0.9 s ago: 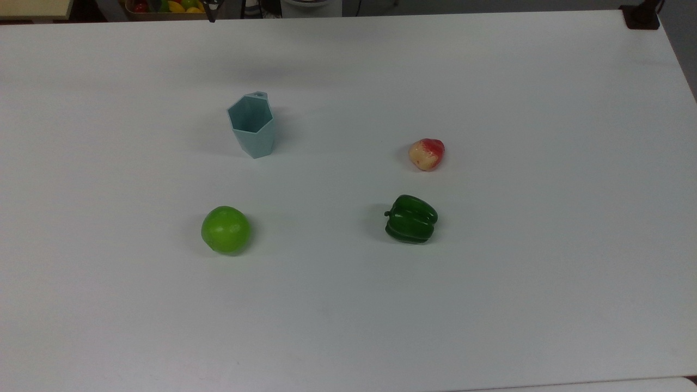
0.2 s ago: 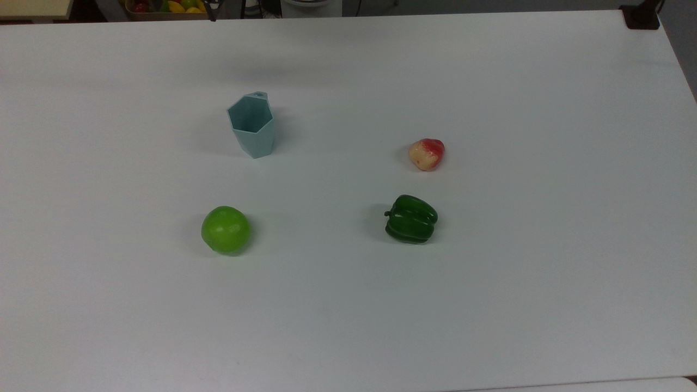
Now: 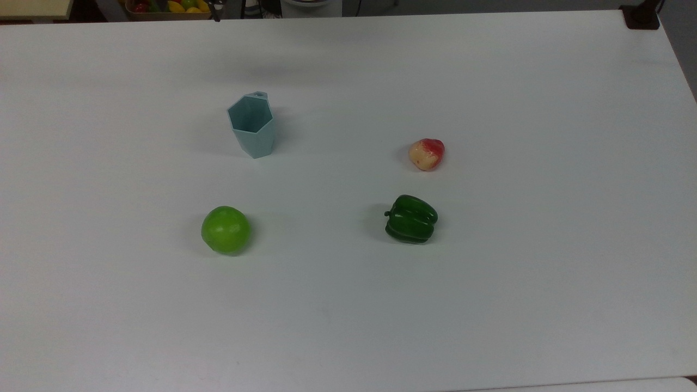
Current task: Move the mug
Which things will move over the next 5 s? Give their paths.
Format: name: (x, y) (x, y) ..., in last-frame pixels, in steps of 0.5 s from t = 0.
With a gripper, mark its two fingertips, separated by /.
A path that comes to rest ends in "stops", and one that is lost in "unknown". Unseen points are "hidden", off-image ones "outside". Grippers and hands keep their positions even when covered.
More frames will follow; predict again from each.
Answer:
light blue hexagonal mug: (253, 125) (253, 125) (253, 125) (253, 125) (253, 125) (253, 125) (254, 125) (255, 133) (251, 134) (238, 135) (199, 133)
gripper: (166, 9)/(217, 18) (189, 20)/(239, 27) (230, 60)/(277, 66) (240, 87)/(284, 93) (247, 94)/(283, 99) (252, 97)/(279, 100) (257, 99)/(277, 102) (260, 103)/(271, 104) (260, 103)/(271, 104) (249, 105)/(260, 107) (213, 103)/(224, 105)

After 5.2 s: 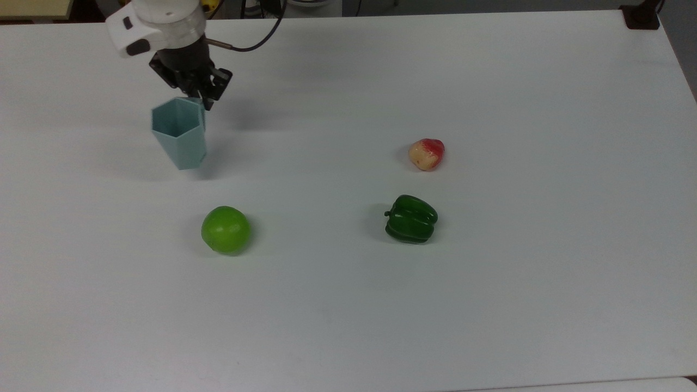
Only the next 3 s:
light blue hexagonal mug: (181, 132) (127, 138) (102, 144) (95, 148) (90, 150) stops
gripper: (196, 103)/(207, 106) (153, 110)/(164, 114) (125, 117)/(134, 122) (119, 117)/(136, 125) (92, 103)/(131, 123) (117, 62)/(165, 80) (130, 57)/(181, 73)

